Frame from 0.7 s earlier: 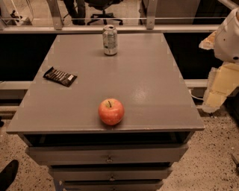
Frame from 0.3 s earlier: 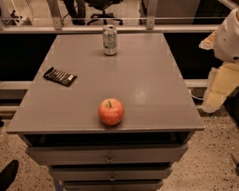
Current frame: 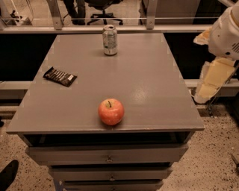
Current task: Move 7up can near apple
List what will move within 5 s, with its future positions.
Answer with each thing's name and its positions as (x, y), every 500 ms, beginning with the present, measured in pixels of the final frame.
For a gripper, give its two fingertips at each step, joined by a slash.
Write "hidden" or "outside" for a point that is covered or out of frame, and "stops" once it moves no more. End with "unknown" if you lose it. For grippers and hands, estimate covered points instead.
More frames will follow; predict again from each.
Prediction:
silver 7up can: (110, 40) (110, 40) (110, 40) (110, 40) (110, 40) (110, 40) (110, 40) (110, 40) (110, 38) (117, 34) (129, 43)
white gripper with yellow fingers: (199, 100)/(195, 41) (171, 80)/(175, 30) (150, 67)/(158, 26) (133, 58)/(142, 27) (117, 48)/(126, 27) (109, 47)/(119, 27) (102, 46)/(111, 27) (100, 43)/(106, 29) (101, 39)/(104, 31) (108, 36)/(111, 26) (121, 46)/(123, 34)

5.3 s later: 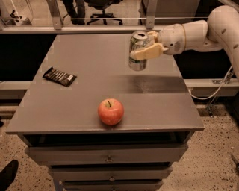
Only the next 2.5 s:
silver 7up can: (139, 51) (146, 68) (144, 81) (139, 90) (135, 96) (133, 97)
white gripper with yellow fingers: (131, 55)/(133, 41) (140, 73)/(139, 57) (139, 87)/(134, 70) (134, 97)/(129, 78) (129, 104)/(125, 84) (128, 108)/(122, 85)

